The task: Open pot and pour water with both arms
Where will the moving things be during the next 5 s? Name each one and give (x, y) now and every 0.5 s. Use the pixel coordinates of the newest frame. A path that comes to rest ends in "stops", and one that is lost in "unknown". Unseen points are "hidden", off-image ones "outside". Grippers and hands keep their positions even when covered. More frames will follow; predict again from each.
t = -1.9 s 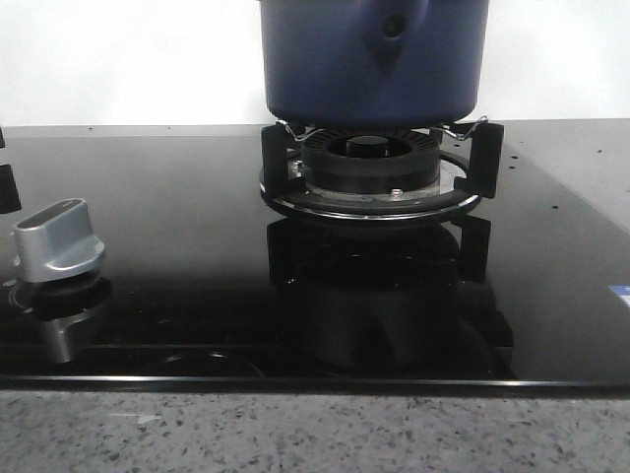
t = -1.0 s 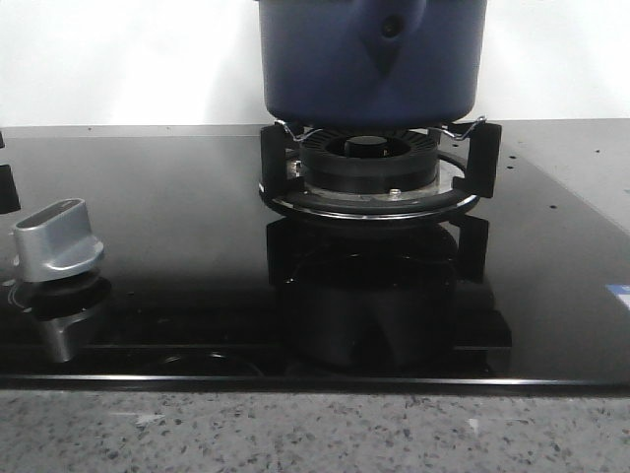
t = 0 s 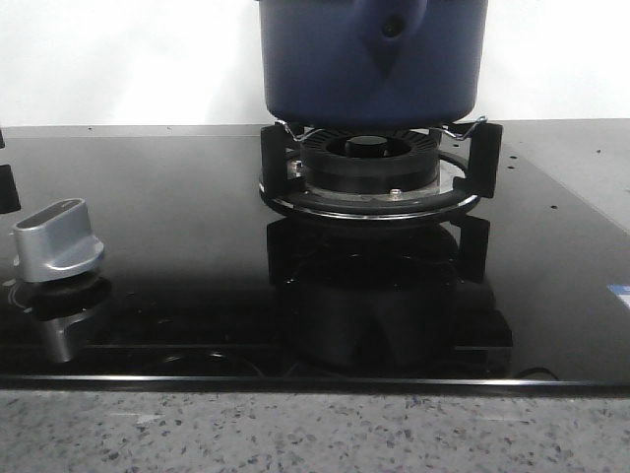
blue bowl: hidden hidden hidden hidden hidden hidden (624, 59) (625, 77) (626, 106) (626, 118) (626, 118)

